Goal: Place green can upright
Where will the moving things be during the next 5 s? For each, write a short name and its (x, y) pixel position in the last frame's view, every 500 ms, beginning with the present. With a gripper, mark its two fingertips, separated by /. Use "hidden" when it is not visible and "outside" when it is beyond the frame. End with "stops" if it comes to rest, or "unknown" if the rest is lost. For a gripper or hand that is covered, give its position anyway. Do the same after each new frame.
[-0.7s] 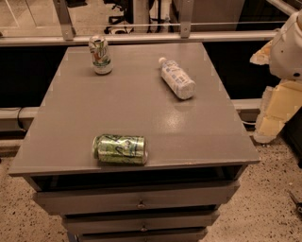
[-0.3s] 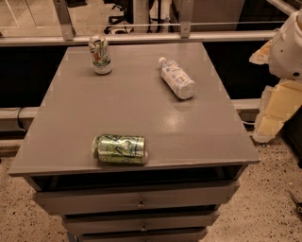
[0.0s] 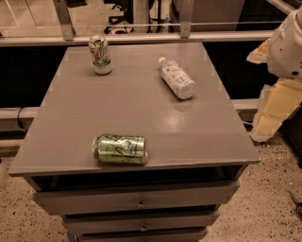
green can: (120, 150) (120, 150) (120, 150) (120, 150) (121, 149) (121, 148) (121, 147) (115, 125) (109, 104) (98, 93) (93, 94)
robot gripper: (259, 138)/(248, 58) (195, 152)/(192, 69) (143, 170)/(147, 86) (109, 184)/(119, 101) (97, 182)/(107, 113) (96, 172)/(102, 124) (95, 162)/(98, 134) (85, 136)/(90, 110) (75, 109)/(83, 86) (63, 90)/(70, 67) (57, 88)/(65, 66)

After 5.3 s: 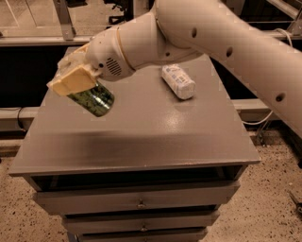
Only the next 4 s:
green can: (88, 94) (67, 92) (59, 96) (57, 104) (55, 112) (57, 113) (57, 113) stops
robot gripper: (50, 86)/(59, 64) (33, 85)/(44, 63) (28, 90)/(39, 67) (28, 97)/(41, 76) (29, 104)/(42, 84) (32, 105)/(45, 84) (45, 113)/(61, 83) (63, 126)/(83, 81) (81, 138)/(106, 78)

